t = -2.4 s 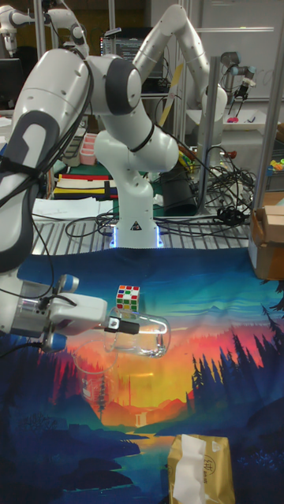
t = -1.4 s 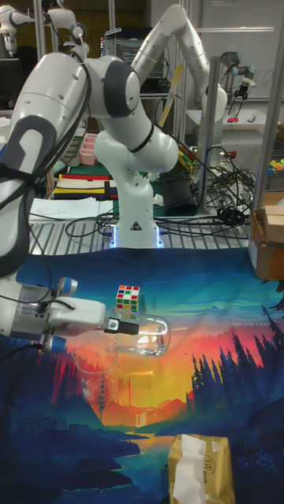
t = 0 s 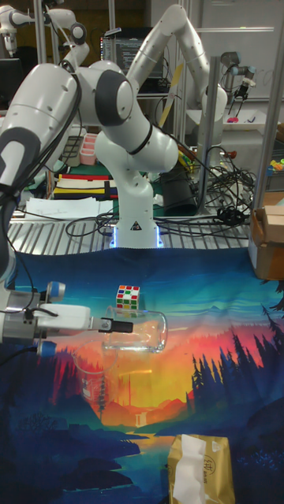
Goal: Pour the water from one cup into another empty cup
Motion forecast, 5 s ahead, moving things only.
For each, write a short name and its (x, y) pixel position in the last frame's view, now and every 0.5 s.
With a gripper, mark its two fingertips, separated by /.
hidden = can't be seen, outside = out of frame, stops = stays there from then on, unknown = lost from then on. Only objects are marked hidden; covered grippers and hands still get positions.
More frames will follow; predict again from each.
white robot gripper with black fingers: (133, 327)/(132, 329) (132, 327)/(132, 329) (132, 327)/(132, 329) (132, 326)/(132, 328) (132, 326)/(132, 328) (131, 326)/(131, 328) (129, 327)/(129, 328) (127, 327)/(127, 329) stops

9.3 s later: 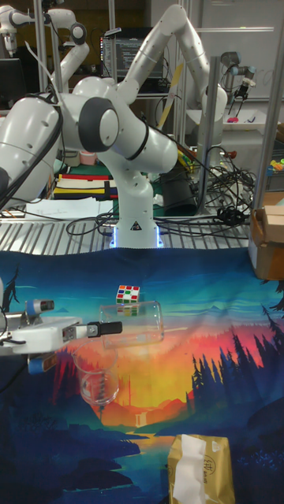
clear glass beaker: (132, 324) (133, 325) (136, 322) (140, 320) (143, 315) (147, 310) (150, 305) (152, 305) (154, 304) (156, 309) (157, 314)
white robot gripper with black fingers: (121, 327)/(122, 328) (122, 327)/(122, 329) (126, 324)/(126, 326) (131, 320)/(131, 322) (138, 314)/(137, 316) (146, 307)/(145, 309) (154, 301)/(152, 303) (161, 299)/(158, 301) (168, 298)/(165, 299) (172, 305)/(169, 306) (176, 314)/(173, 314)

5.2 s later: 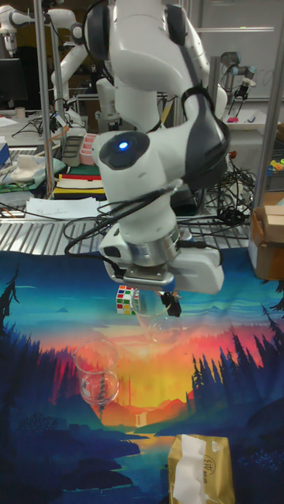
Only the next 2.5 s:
clear glass beaker: (157, 315) (159, 328) (160, 341) (160, 350) (159, 359) (159, 366)
white robot gripper with black fingers: (177, 315)/(174, 316) (179, 329)/(175, 329) (180, 343)/(177, 343) (180, 352)/(176, 351) (179, 361)/(175, 360) (178, 368)/(175, 367)

